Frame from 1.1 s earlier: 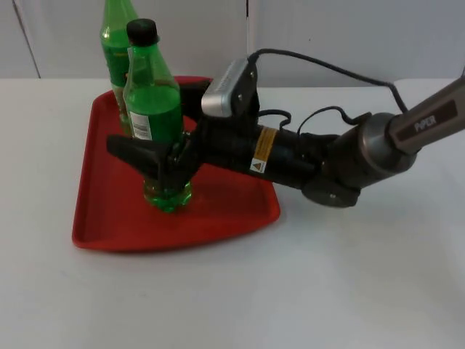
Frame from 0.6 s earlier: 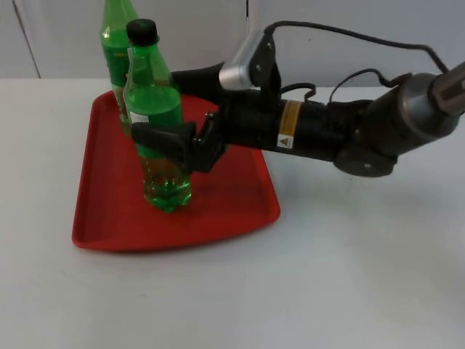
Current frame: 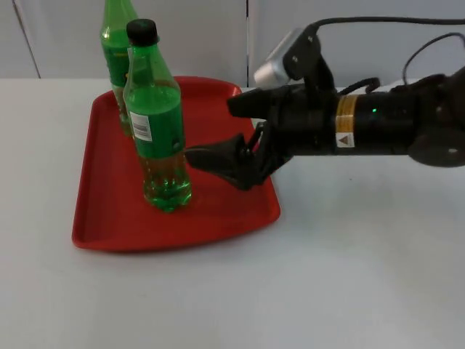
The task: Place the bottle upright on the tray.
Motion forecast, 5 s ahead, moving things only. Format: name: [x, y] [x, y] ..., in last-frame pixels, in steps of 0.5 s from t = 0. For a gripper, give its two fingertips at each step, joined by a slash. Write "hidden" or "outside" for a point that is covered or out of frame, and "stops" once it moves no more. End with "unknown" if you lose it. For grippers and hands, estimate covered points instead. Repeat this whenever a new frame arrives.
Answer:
robot's right gripper: [199, 150]/[232, 112] [266, 165]/[308, 134] [344, 132]/[403, 115] outside [443, 208]/outside [451, 165]/outside outside outside stops

